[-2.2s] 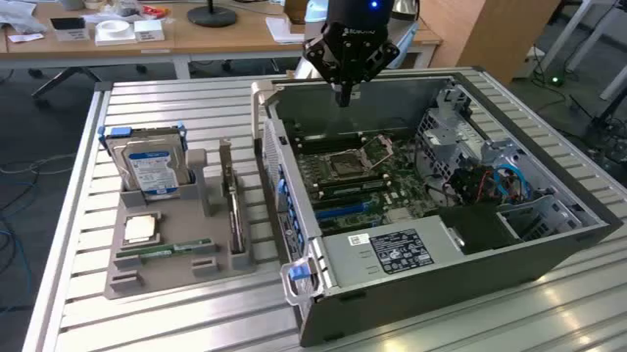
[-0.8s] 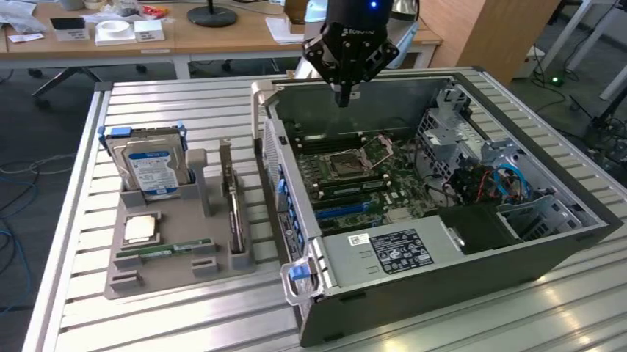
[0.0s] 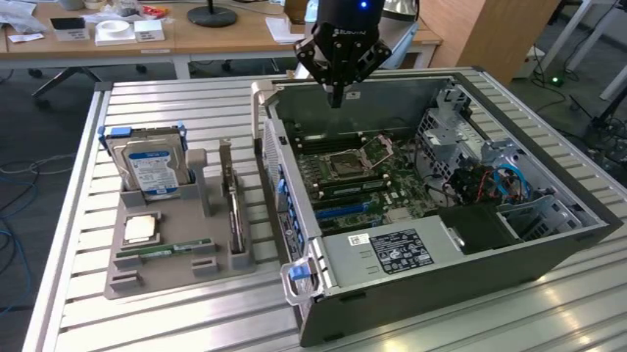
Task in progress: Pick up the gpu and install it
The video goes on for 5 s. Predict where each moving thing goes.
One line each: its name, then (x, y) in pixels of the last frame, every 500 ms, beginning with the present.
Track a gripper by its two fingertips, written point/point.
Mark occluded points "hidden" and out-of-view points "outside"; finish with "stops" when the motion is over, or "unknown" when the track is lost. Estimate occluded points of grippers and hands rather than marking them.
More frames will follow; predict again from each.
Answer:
gripper: (334, 105)/(334, 105) (330, 105)/(330, 105) (326, 106)/(326, 106) (322, 106)/(322, 106) (318, 107)/(317, 107) (311, 107)/(311, 107) (305, 108)/(305, 108) (299, 108)/(299, 108) (293, 109)/(293, 109) (286, 110)/(286, 110) (282, 110)/(281, 110)

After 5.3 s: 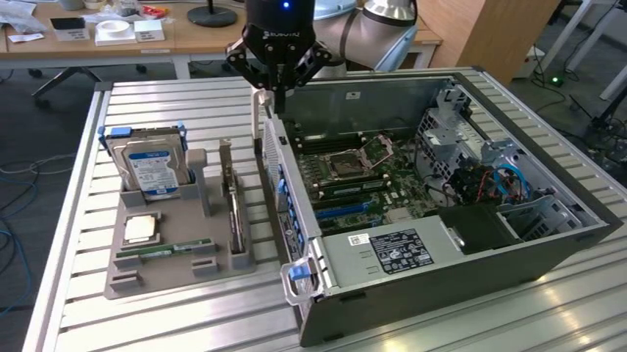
gripper: (279, 110)/(278, 110) (274, 111)/(274, 111) (269, 111)/(269, 111) (265, 112)/(264, 112) (261, 112)/(260, 112) (256, 112)/(256, 112) (251, 113)/(250, 113) (244, 113)/(243, 113) (237, 114)/(237, 114) (230, 115)/(230, 115) (225, 116)/(224, 116)

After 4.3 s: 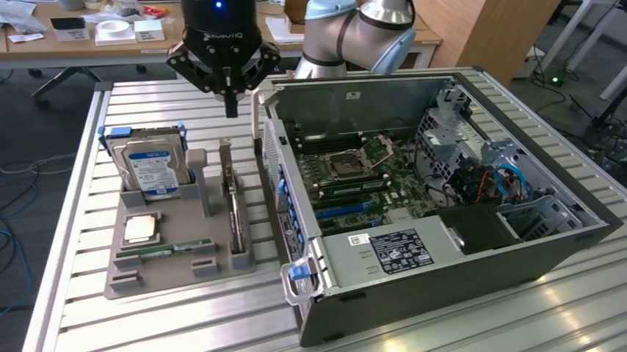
gripper: (233, 115)/(232, 115) (227, 115)/(226, 115) (223, 116)/(222, 116) (223, 116)/(222, 116) (223, 116)/(222, 116) (223, 117)/(222, 117) (223, 120)/(223, 120) (224, 123)/(223, 123) stops

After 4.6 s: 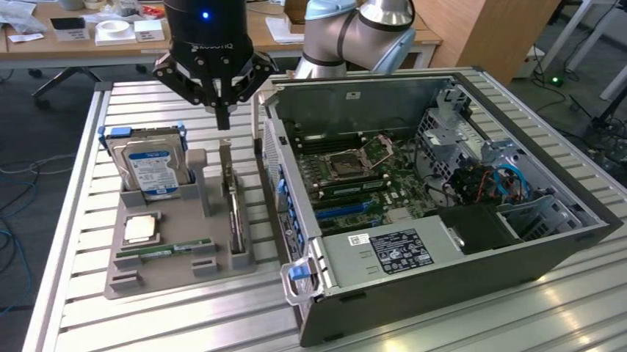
gripper: (224, 127)/(223, 127) (223, 127)/(222, 127) (222, 127)/(221, 127) (222, 127)/(221, 127) (221, 129)/(220, 129) (218, 131)/(217, 131) (216, 131)/(216, 131) (216, 131)/(216, 131) (216, 131)/(216, 131) (224, 131)/(208, 132) (229, 130)/(203, 132)

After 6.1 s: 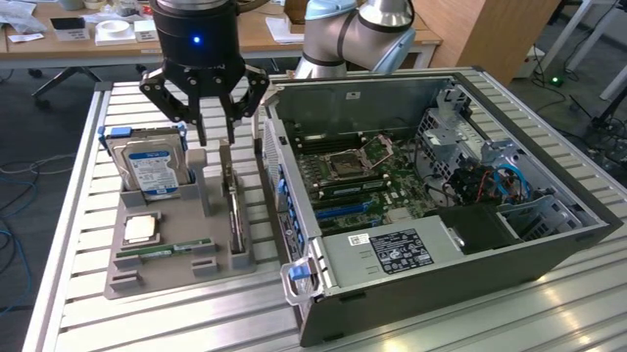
gripper: (230, 140)/(205, 142) (231, 145)/(206, 147) (231, 150)/(206, 152) (232, 155)/(207, 157) (232, 159)/(208, 161) (232, 162)/(209, 164) (232, 164)/(209, 166) (233, 167)/(210, 169) (233, 170)/(210, 173) (233, 173)/(211, 175) (234, 177)/(211, 179)

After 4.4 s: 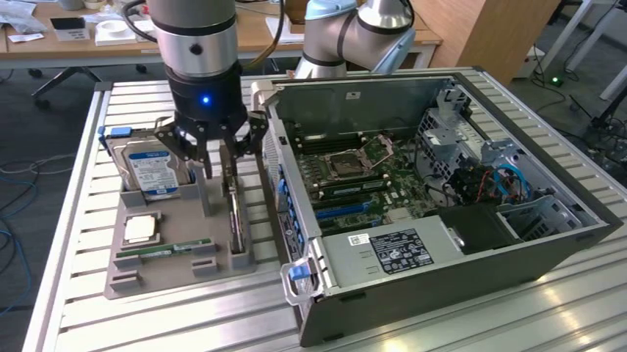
gripper: (233, 173)/(211, 175) (234, 176)/(211, 178) (235, 180)/(211, 182) (236, 182)/(213, 184) (238, 184)/(215, 186) (240, 187)/(217, 189) (241, 191)/(218, 193) (242, 195)/(219, 197) (242, 196)/(219, 198) (242, 198)/(219, 200) (242, 203)/(220, 205)

